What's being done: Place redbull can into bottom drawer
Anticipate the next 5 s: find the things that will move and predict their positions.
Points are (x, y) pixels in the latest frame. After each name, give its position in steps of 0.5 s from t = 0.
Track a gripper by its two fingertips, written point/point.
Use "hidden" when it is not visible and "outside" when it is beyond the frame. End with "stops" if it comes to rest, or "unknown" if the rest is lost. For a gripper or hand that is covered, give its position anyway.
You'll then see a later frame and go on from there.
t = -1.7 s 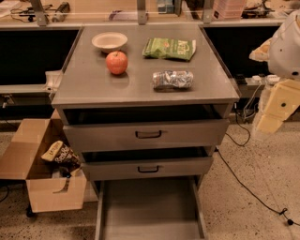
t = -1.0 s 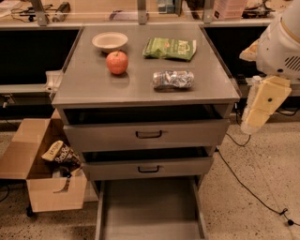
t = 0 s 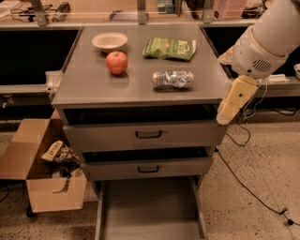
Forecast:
silver redbull can: (173, 80) (173, 80) (173, 80) (173, 80) (173, 80) (172, 79) (172, 74) (174, 73) (182, 81) (187, 97) (189, 132)
robot gripper: (222, 121)/(221, 109) (212, 110)/(212, 99) (201, 104)/(201, 94) (190, 100)/(190, 89) (182, 96)/(183, 84) (176, 91)/(177, 79) (176, 86)/(177, 73) (182, 87)/(183, 72) (190, 97)/(191, 80) (195, 114)/(196, 95) (196, 148)/(197, 129)

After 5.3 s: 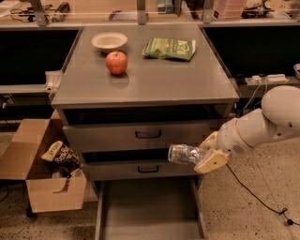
silver redbull can: (189, 155) (189, 173) (189, 191) (187, 204) (185, 207) (182, 211) (177, 217) (174, 217) (165, 219) (156, 220) (150, 219)
robot gripper: (197, 170)/(197, 152) (196, 188)/(196, 171) (195, 205)/(196, 189) (193, 218)/(194, 203) (191, 221)/(192, 206) (187, 224)/(189, 210) (181, 229)/(183, 216) (178, 229)/(180, 217) (169, 230)/(171, 218) (160, 231)/(162, 219) (155, 229)/(156, 217)

